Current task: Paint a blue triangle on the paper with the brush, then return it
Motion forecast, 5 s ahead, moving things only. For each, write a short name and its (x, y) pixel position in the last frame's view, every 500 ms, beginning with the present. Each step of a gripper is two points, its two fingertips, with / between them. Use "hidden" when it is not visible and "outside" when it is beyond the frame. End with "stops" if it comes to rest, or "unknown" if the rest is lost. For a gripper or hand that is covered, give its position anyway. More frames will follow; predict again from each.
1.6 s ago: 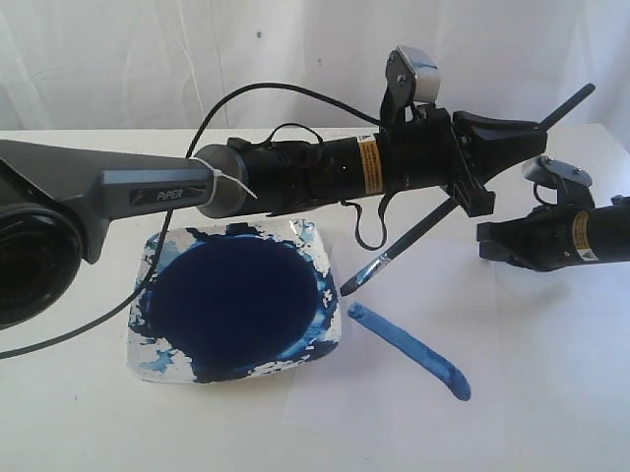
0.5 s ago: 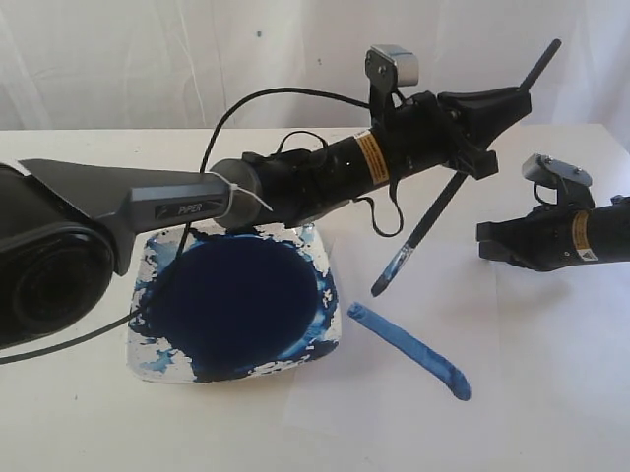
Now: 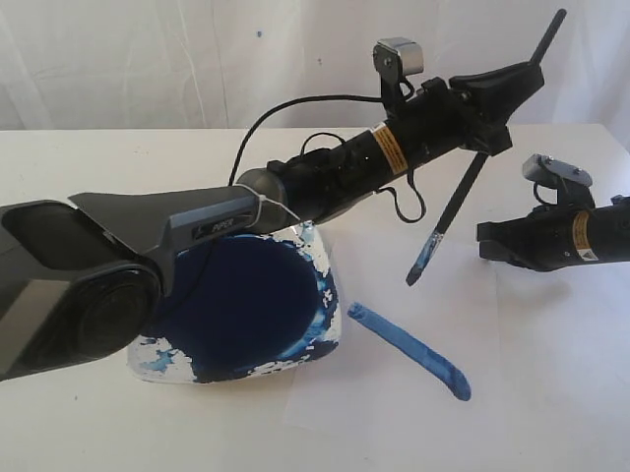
black paintbrush: (486, 147) (481, 143) (475, 138) (470, 133) (467, 127) (466, 128) (467, 130) (471, 135) (466, 141) (460, 147) (476, 126)
robot's left gripper: (596, 6)/(605, 10) outside outside outside outside outside outside outside (541, 7)/(545, 9) (543, 13)/(547, 15) outside

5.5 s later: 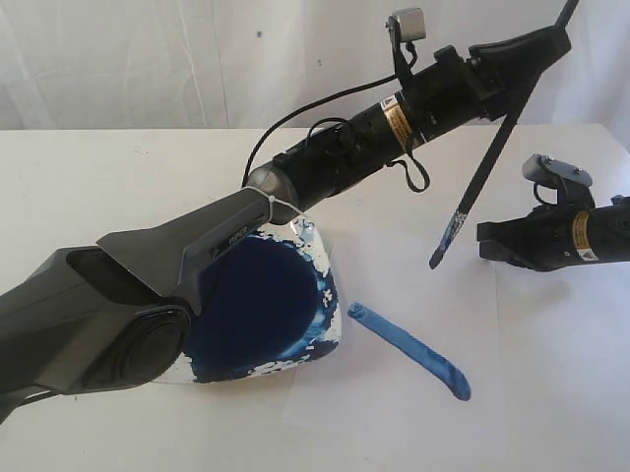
black paintbrush: (506, 125) (501, 130) (500, 136) (505, 136) (503, 150) (500, 164) (510, 156) (531, 135) (553, 116) (561, 101) (555, 83)
robot's left gripper: outside outside (621, 27)/(624, 27) (626, 18)/(628, 17) (628, 36)/outside (619, 65)/(622, 66) outside outside outside stops

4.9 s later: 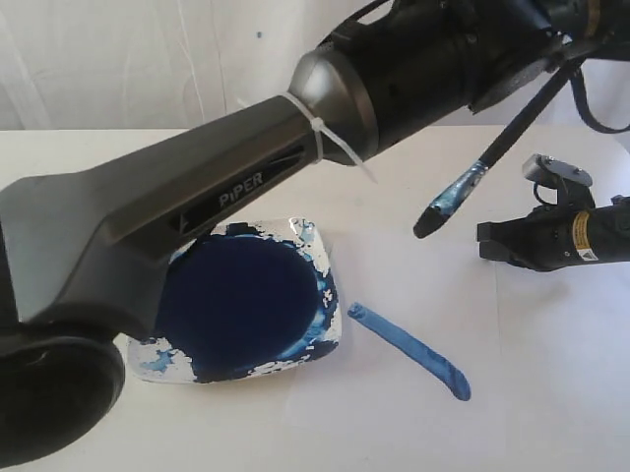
black paintbrush: (556, 85) (551, 75) (532, 76) (513, 78) (495, 94) (481, 129) (476, 145) (462, 172) (461, 195) (468, 216) (475, 228)
robot's left gripper: outside outside outside outside outside (611, 2)/(628, 9) (598, 7)/(615, 13) (569, 61)/(584, 68) (565, 80)/(581, 87) (569, 89)/(584, 96) (567, 101)/(581, 108)
robot's right gripper: (478, 250)/(480, 250) (478, 250)/(480, 250) (478, 250)/(480, 250) (475, 248)/(477, 248) (499, 169)/(500, 169) (573, 113)/(573, 113) (592, 109)/(592, 109) (554, 131)/(554, 131) (548, 131)/(548, 131) (547, 128)/(547, 128) (541, 120)/(541, 120)

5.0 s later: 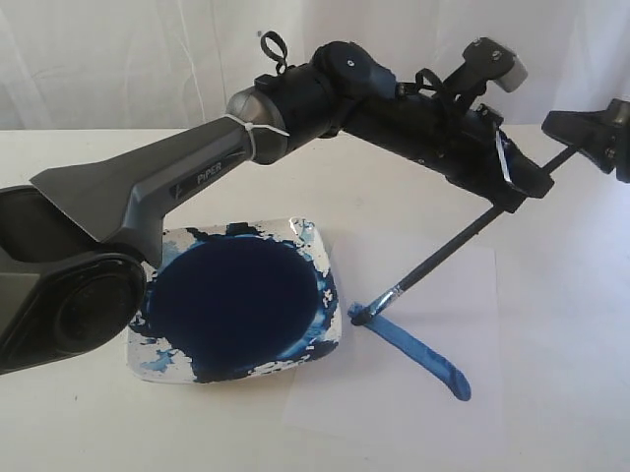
black paintbrush: (475, 228) (481, 197) (481, 118) (484, 125) (487, 138) (493, 168) (480, 166) (466, 173) (453, 178) (441, 176) (427, 174)
robot's left gripper: (567, 101)/(581, 108) (572, 107)/(585, 116) outside outside (553, 18)/(563, 23) (548, 56)/(558, 62) (525, 52)/(534, 56) (513, 71)/(521, 76) (502, 78)/(510, 81) (481, 68)/(490, 71) (460, 56)/(467, 58)
robot's right gripper: (541, 120)/(541, 120) (545, 106)/(545, 106) (583, 126)/(583, 126) (581, 135)/(581, 135) stops

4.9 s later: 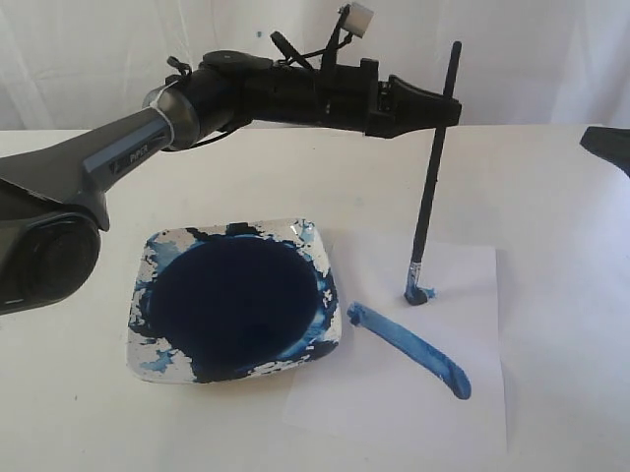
black paintbrush: (431, 174) (414, 173) (401, 175) (392, 176) (385, 178) (379, 179) (371, 180) (358, 180) (345, 181) (334, 184) (322, 199)
robot's left gripper: (468, 59)/(476, 61) (453, 64)/(459, 66) (426, 62)/(432, 63) (419, 63)/(426, 65) (408, 64)/(415, 67) (396, 60)/(403, 61) (383, 55)/(391, 57) (368, 60)/(377, 61) (349, 60)/(359, 60) (335, 55)/(346, 54) (318, 81)/(329, 81)
robot's right gripper: (581, 135)/(581, 135) (581, 135)/(581, 135) (581, 135)/(581, 135) (581, 135)/(581, 135) (578, 138)/(578, 138) (504, 176)/(504, 177) (479, 247)/(479, 247) (471, 243)/(472, 243) (462, 257)/(462, 257) stops

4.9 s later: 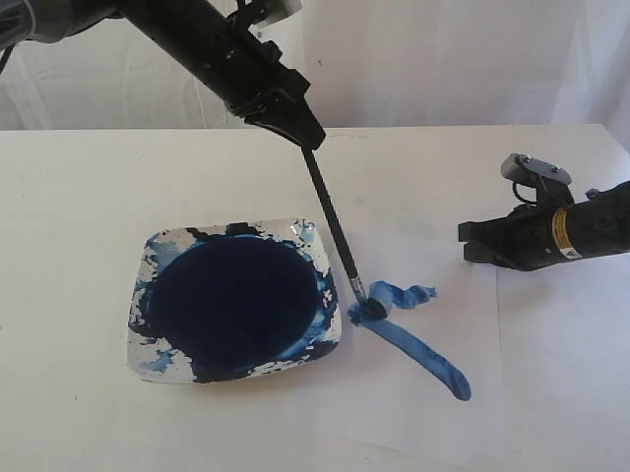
black paintbrush: (324, 200) (312, 195) (334, 183) (359, 160) (394, 127) (401, 161) (383, 176) (371, 184) (363, 189) (339, 187) (327, 167)
robot's left gripper: (321, 83)/(333, 83) (319, 69)/(330, 70) (351, 55)/(361, 55) (363, 20)/(373, 19) outside (389, 49)/(399, 50) (378, 73)/(387, 75) (361, 79)/(371, 81) (354, 82)/(364, 84) (335, 71)/(345, 74) (311, 40)/(322, 45)

